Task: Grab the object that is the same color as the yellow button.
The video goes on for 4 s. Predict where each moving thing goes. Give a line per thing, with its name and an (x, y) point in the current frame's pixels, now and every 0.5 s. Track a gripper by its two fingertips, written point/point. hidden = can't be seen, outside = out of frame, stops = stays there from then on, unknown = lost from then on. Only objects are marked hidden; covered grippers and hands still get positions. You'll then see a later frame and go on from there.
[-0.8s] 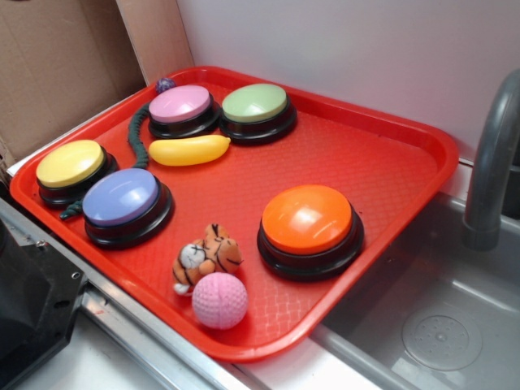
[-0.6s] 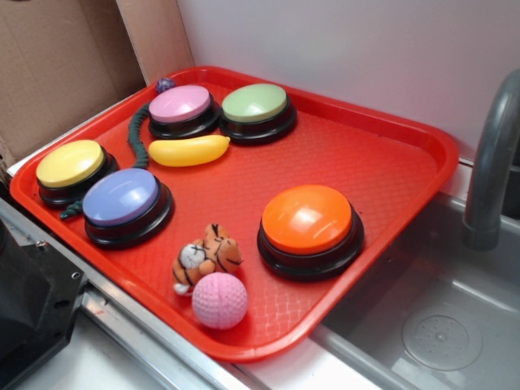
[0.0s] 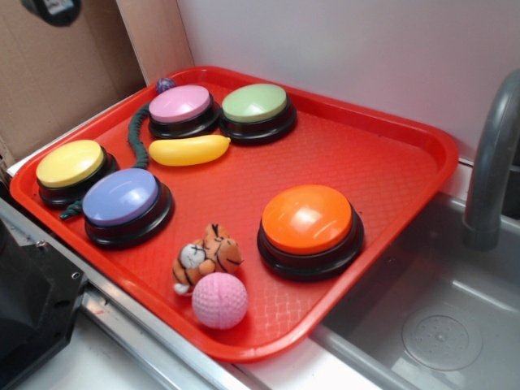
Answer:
yellow toy banana: (189, 150) (189, 151) (190, 152) (190, 153) (191, 154) (192, 157) (182, 161) (172, 131) (167, 113)
black robot gripper: (63, 24)/(34, 8) (139, 72)/(116, 37) (167, 110)/(144, 70) (195, 149)/(171, 103) (223, 187)/(199, 136) (223, 194)/(200, 145) (216, 188)/(201, 158) (213, 153)/(197, 126) (210, 132)/(194, 107)

